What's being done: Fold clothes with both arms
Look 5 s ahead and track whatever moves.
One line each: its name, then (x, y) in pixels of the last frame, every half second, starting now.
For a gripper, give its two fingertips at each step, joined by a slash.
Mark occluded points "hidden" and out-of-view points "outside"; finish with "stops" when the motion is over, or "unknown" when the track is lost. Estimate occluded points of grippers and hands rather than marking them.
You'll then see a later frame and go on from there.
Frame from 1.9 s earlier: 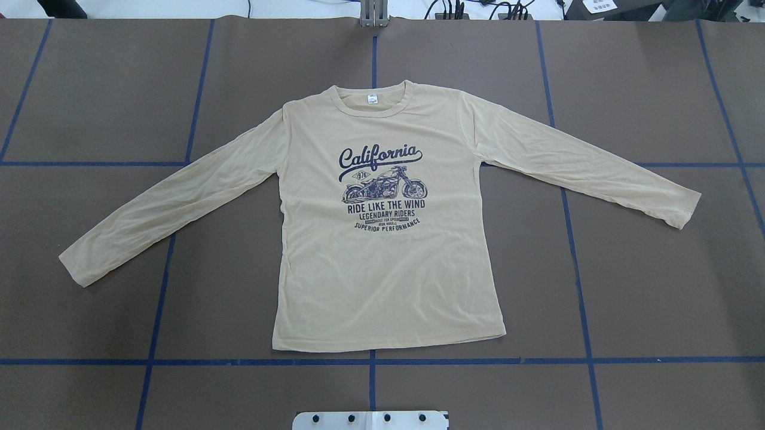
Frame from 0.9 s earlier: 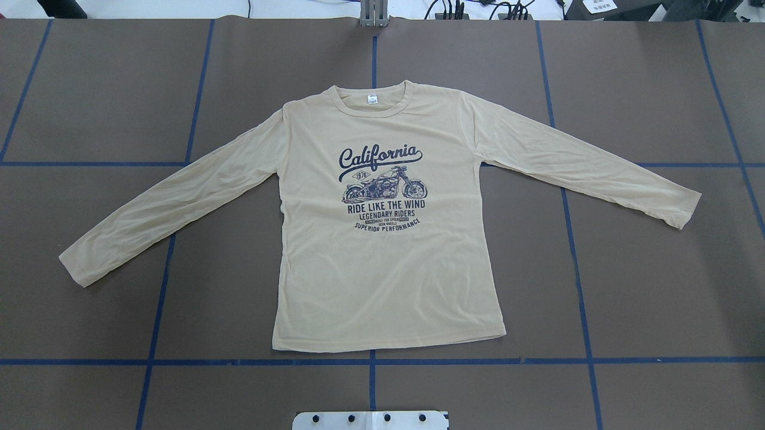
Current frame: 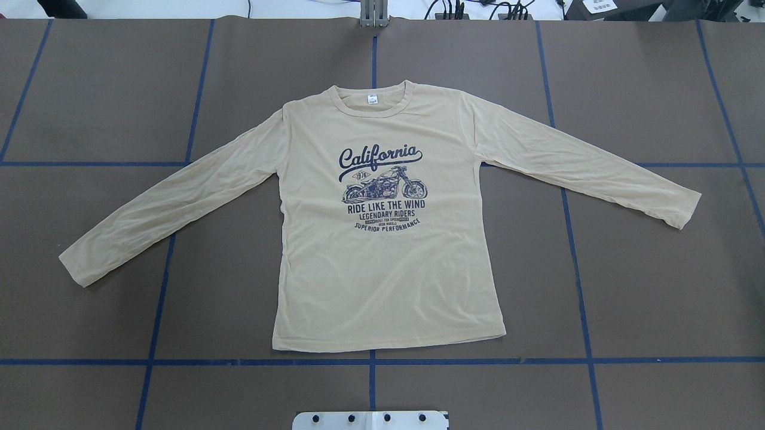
cream long-sleeve shirt: (382, 209) (382, 209) (382, 209) (382, 209) (382, 209) (382, 209) (382, 209) (380, 209) (374, 209) (366, 209) (360, 210)
robot's right gripper: outside (752, 196)/outside (696, 194)/(729, 190) (678, 200)/(713, 193) (678, 204)/(711, 197) (678, 204)/(701, 199) (682, 198)/(683, 198) (661, 184)/(661, 184) (597, 141)/(598, 141) (509, 89)/(510, 89) (386, 64)/(387, 64)

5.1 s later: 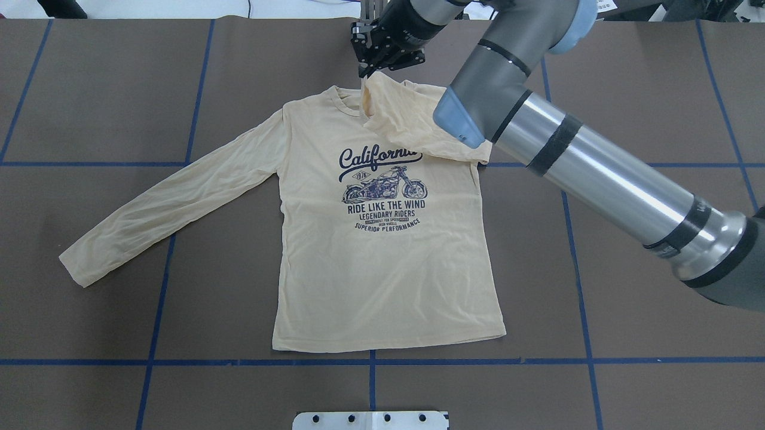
robot's left gripper: outside outside outside outside outside outside (24, 167)/(64, 162) (37, 208)/(82, 202) (37, 242)/(83, 237) (47, 263)/(93, 259) (56, 270)/(100, 267)
robot's right gripper: (361, 76)/(362, 76) (336, 112)/(337, 112) (323, 121)/(324, 121) (295, 106)/(330, 113) (314, 105)/(358, 119) (376, 124)/(421, 133) (463, 149)/(510, 146) (518, 165)/(565, 157) (535, 179)/(581, 171) stops

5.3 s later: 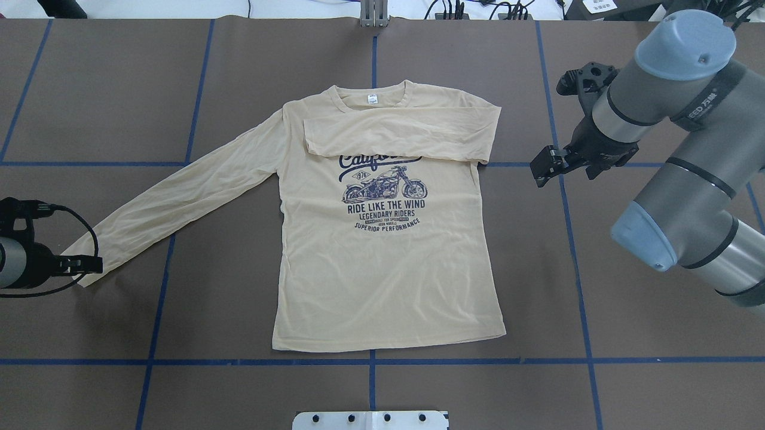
cream long-sleeve shirt: (357, 214) (357, 214) (357, 214) (357, 214) (358, 213) (360, 212) (366, 211) (373, 211) (379, 211) stops
robot's left gripper: (57, 271)/(100, 268) (56, 273)/(100, 270) (59, 273)/(100, 271) (76, 272)/(92, 271) (89, 270)/(90, 270) (110, 253)/(111, 253) (168, 174)/(169, 173) (256, 110)/(257, 109) (371, 100)/(372, 99) (406, 129)/(407, 129) (423, 159)/(424, 158)
robot's right gripper: (539, 183)/(585, 176) (539, 183)/(586, 176) (540, 183)/(586, 176) (540, 182)/(587, 175) (543, 182)/(589, 175) (552, 185)/(599, 178) (572, 198)/(619, 192) (579, 203)/(627, 197) stops

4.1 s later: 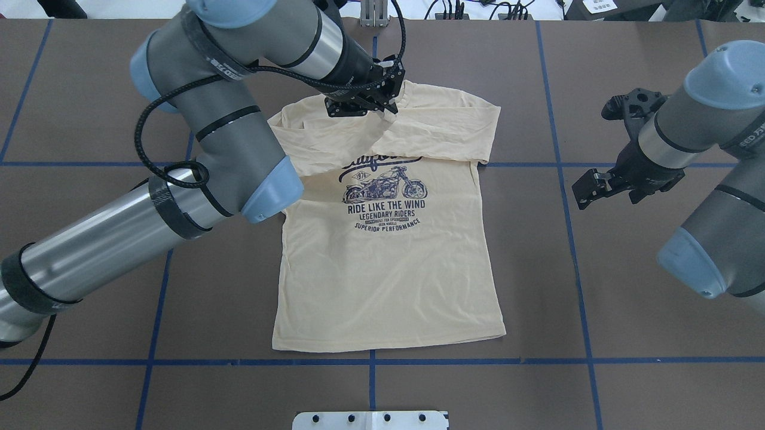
robot's left gripper: (390, 108)/(391, 108) (410, 136)/(412, 135) (428, 165)/(430, 165) (437, 173)/(472, 166) (420, 170)/(461, 162) (347, 185)/(389, 176) (288, 204)/(332, 197) (256, 217)/(300, 213) (250, 221)/(294, 218) stops
robot's right gripper: (580, 205)/(628, 199) (580, 205)/(629, 200) (579, 205)/(627, 200) (577, 204)/(625, 199) (566, 200)/(613, 195) (522, 229)/(566, 229) (489, 275)/(533, 275) (482, 296)/(525, 296) (482, 314)/(525, 311) (476, 326)/(517, 324) (478, 331)/(509, 330)

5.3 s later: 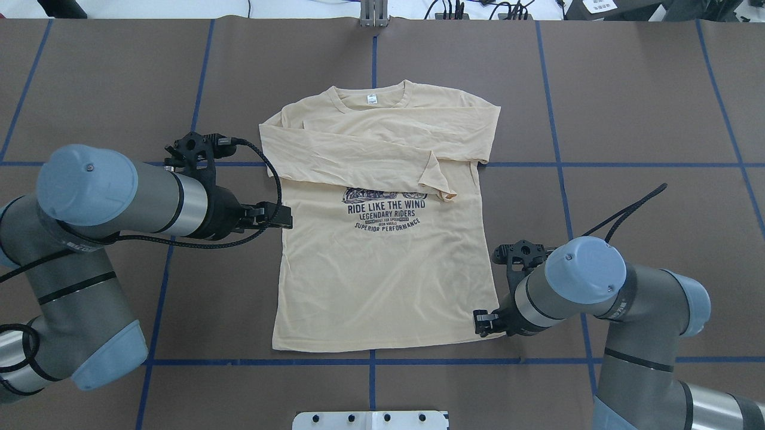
robot's left gripper: (246, 226)/(290, 222) (246, 227)/(290, 223) (240, 233)/(284, 229) (237, 287)/(281, 279) (261, 348)/(305, 339) (268, 357)/(306, 349) (265, 345)/(301, 337) (262, 337)/(296, 328) (263, 340)/(296, 332) (265, 344)/(297, 337) (268, 344)/(295, 338)
robot's right gripper: (480, 332)/(508, 331) (494, 333)/(497, 333) (492, 329)/(493, 329) (489, 321)/(490, 321) (487, 319)/(488, 319) stops

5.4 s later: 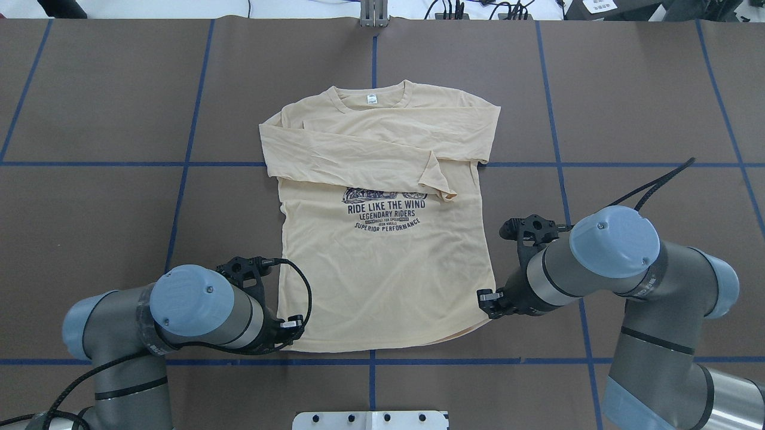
cream long-sleeve shirt: (384, 214) (384, 214) (384, 219) (384, 227) (383, 248) (382, 248) (380, 221) (378, 194) (378, 186) stops
robot's left gripper: (274, 343)/(291, 339) (282, 341)/(283, 340) (279, 335)/(279, 335) (278, 377)/(278, 377) (277, 423)/(277, 423) (272, 339)/(272, 339) (238, 226)/(238, 226) (241, 164)/(241, 163) (253, 150)/(254, 150) (272, 142)/(272, 142) (271, 143)/(272, 143)
robot's right gripper: (491, 313)/(492, 313) (492, 313)/(493, 313) (495, 313)/(496, 313) (517, 342)/(518, 342) (528, 373)/(529, 373) (512, 309)/(513, 309) (511, 207)/(512, 207) (501, 138)/(501, 139) (482, 115)/(483, 115) (471, 126)/(472, 126) (470, 133)/(471, 133)

